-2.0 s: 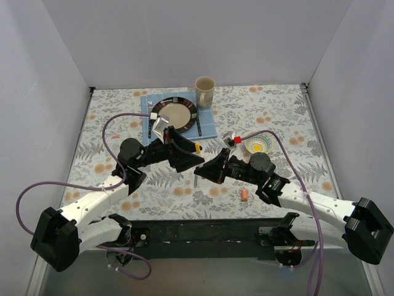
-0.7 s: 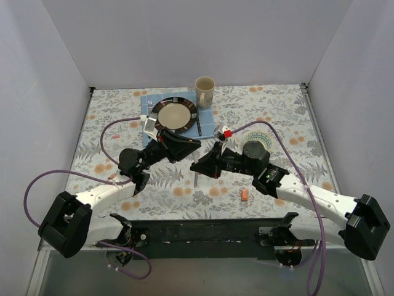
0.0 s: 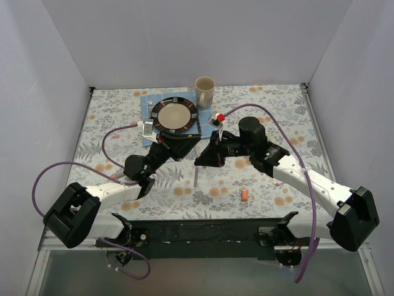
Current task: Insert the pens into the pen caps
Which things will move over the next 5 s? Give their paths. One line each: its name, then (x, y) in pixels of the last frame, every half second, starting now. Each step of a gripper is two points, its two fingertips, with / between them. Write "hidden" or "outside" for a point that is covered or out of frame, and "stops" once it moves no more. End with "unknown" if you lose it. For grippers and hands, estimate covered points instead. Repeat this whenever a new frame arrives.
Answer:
white pen with yellow end: (196, 150) (198, 141) (200, 144) (201, 146) (205, 154) (213, 173) (210, 175) (207, 176) stops
yellow pen cap: (190, 136) (191, 126) (195, 129) (198, 131) hidden (213, 162) hidden hidden (209, 165) stops
robot's left gripper: (202, 138)/(202, 140) (206, 133)/(209, 138) (212, 132)/(220, 149) (204, 119)/(217, 134) (195, 121)/(211, 131) (177, 131)/(200, 137) (164, 143)/(188, 146) (142, 141)/(164, 133) (110, 134)/(126, 120) (102, 144)/(110, 126) (125, 176)/(128, 160)
robot's right gripper: (194, 159)/(195, 159) (193, 147)/(193, 146) (194, 147)/(194, 146) (195, 152)/(195, 151) (199, 161)/(200, 161) (212, 186)/(213, 186) (205, 181)/(209, 182) (203, 177)/(215, 177) (209, 173)/(219, 170) (210, 170)/(219, 166) (213, 169)/(222, 164)

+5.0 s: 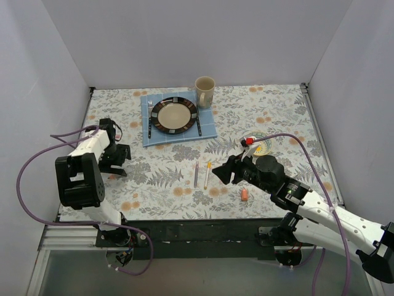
grey highlighter with orange tip: (120, 174) (120, 174) (122, 175) hidden (174, 151) (178, 153) (188, 155) (187, 153) (185, 155) (184, 152) (172, 143)
robot's left gripper: (125, 176)/(128, 160) (122, 180)/(125, 168) (124, 177)/(125, 173) (154, 150)/(157, 147) (175, 156)/(179, 155) (178, 154)/(181, 154) (182, 153)/(186, 154) (186, 156)/(188, 158) (189, 161)/(189, 162) (187, 158)/(188, 158) (175, 150)/(177, 151)
robot's right gripper: (213, 169)/(222, 164) (213, 169)/(223, 164) (212, 170)/(221, 165) (208, 144)/(221, 143) (184, 132)/(194, 130) (172, 145)/(176, 144) (184, 148)/(185, 147) (183, 145)/(183, 144) (182, 147)/(182, 147) (184, 148)/(189, 147) (227, 179)/(237, 182)

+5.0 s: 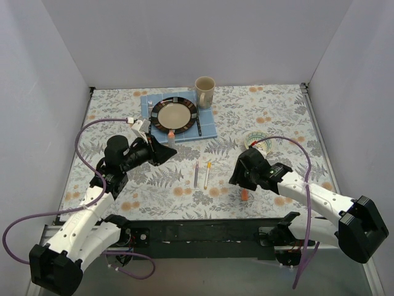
grey highlighter with orange tip: (171, 142) (174, 144) (172, 144) (171, 144) (171, 144) (172, 143) (173, 142) (176, 137) (181, 143) stops
orange highlighter cap: (244, 195) (244, 195) (243, 195) (240, 192) (239, 190) (239, 190) (239, 190) (237, 186) (223, 158) (194, 126) (181, 119)
robot's left gripper: (174, 150)/(176, 150) (176, 152)/(178, 153) (175, 152)/(177, 153) (174, 152)/(176, 153) (173, 152)/(175, 153) (173, 152)/(175, 153) (173, 152)/(176, 153) (178, 142)/(180, 142) (182, 151)/(184, 151) stops
robot's right gripper: (230, 181)/(240, 185) (241, 189)/(251, 192) (236, 195)/(246, 198) (219, 183)/(229, 185) (225, 187)/(237, 181) (231, 193)/(241, 186) (233, 191)/(240, 186) (235, 188)/(239, 186) (217, 150)/(222, 148) (190, 111)/(194, 111) (177, 114)/(181, 113)

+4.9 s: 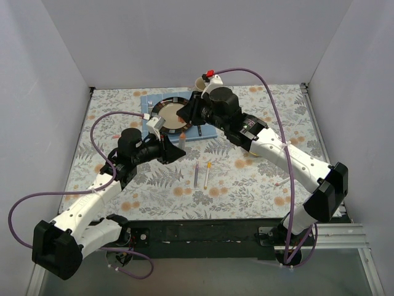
white pen with yellow end: (207, 176) (207, 176) (207, 176) (207, 176) (207, 176) (208, 176) (215, 178) (224, 181) stops
yellow pen cap: (209, 165) (209, 165) (209, 165) (209, 165) (209, 165) (211, 166) (219, 168) (227, 171) stops
grey highlighter with orange tip: (182, 144) (181, 144) (181, 144) (180, 147) (182, 151) (186, 151) (178, 146) (165, 137) stops
orange highlighter cap: (181, 118) (180, 122) (181, 130) (180, 137) (180, 140) hidden (207, 151) (205, 146) (205, 146) (205, 146) hidden
robot's left gripper: (183, 151)/(186, 152) (183, 151)/(185, 152) (182, 150)/(184, 151) (181, 150)/(183, 151) (183, 152)/(185, 153) (190, 162)/(191, 165) (177, 148)/(179, 150) (167, 142)/(170, 143) stops
robot's right gripper: (178, 112)/(182, 112) (176, 116)/(181, 116) (179, 123)/(184, 122) (177, 128)/(182, 127) (176, 144)/(192, 139) (185, 137)/(197, 124) (209, 133)/(223, 129) (202, 144)/(213, 141) (200, 141)/(213, 143) (199, 143)/(210, 147) (198, 145)/(207, 145)

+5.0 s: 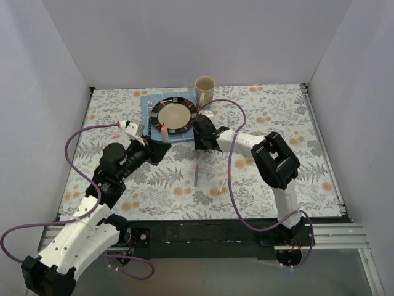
grey highlighter with orange tip: (165, 136) (165, 136) (165, 136) (165, 136) (163, 136) (164, 136) (164, 136) (164, 136) (169, 138) (176, 144) (179, 147)
orange highlighter cap: hidden (205, 166) (208, 174) (211, 179) (212, 178) (212, 178) (212, 179) (213, 180) (213, 160) (200, 131) (184, 129)
robot's left gripper: (168, 142)/(170, 143) (168, 142)/(170, 143) (167, 142)/(170, 143) (167, 142)/(170, 143) (166, 142)/(169, 143) (166, 142)/(169, 143) (167, 142)/(170, 144) (167, 142)/(170, 144) (170, 143)/(172, 145) (180, 152)/(182, 154) (181, 153)/(184, 155)
robot's right gripper: (198, 146)/(207, 145) (206, 170)/(208, 161) (212, 185)/(213, 172) (202, 160)/(215, 157) (208, 167)/(217, 175) (209, 169)/(216, 178) (210, 175)/(216, 182) (214, 179)/(217, 182) (215, 161)/(220, 163) (200, 120)/(205, 121) (177, 119)/(181, 119)

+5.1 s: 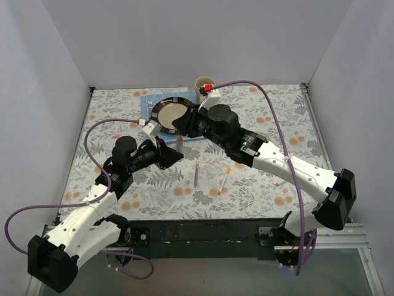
grey highlighter with orange tip: (179, 147) (178, 146) (177, 150) (178, 154) (175, 143) (159, 138) (133, 137) (125, 139) stops
orange highlighter cap: (180, 131) (179, 135) hidden hidden hidden (170, 160) (161, 161) (159, 162) (159, 162) (160, 163) hidden
robot's left gripper: (181, 153)/(183, 155) (180, 152)/(182, 153) (179, 155)/(181, 156) (179, 160)/(181, 162) (179, 149)/(181, 151) (162, 142)/(165, 143) (138, 141)/(142, 141) (131, 141)/(134, 141) stops
robot's right gripper: (174, 121)/(179, 120) (175, 125)/(180, 124) (175, 135)/(181, 135) (176, 142)/(181, 141) (178, 146)/(195, 142) (196, 133)/(211, 131) (167, 157)/(175, 149) (160, 169)/(158, 156) (161, 170)/(158, 158) (160, 170)/(159, 160) (157, 167)/(157, 164)

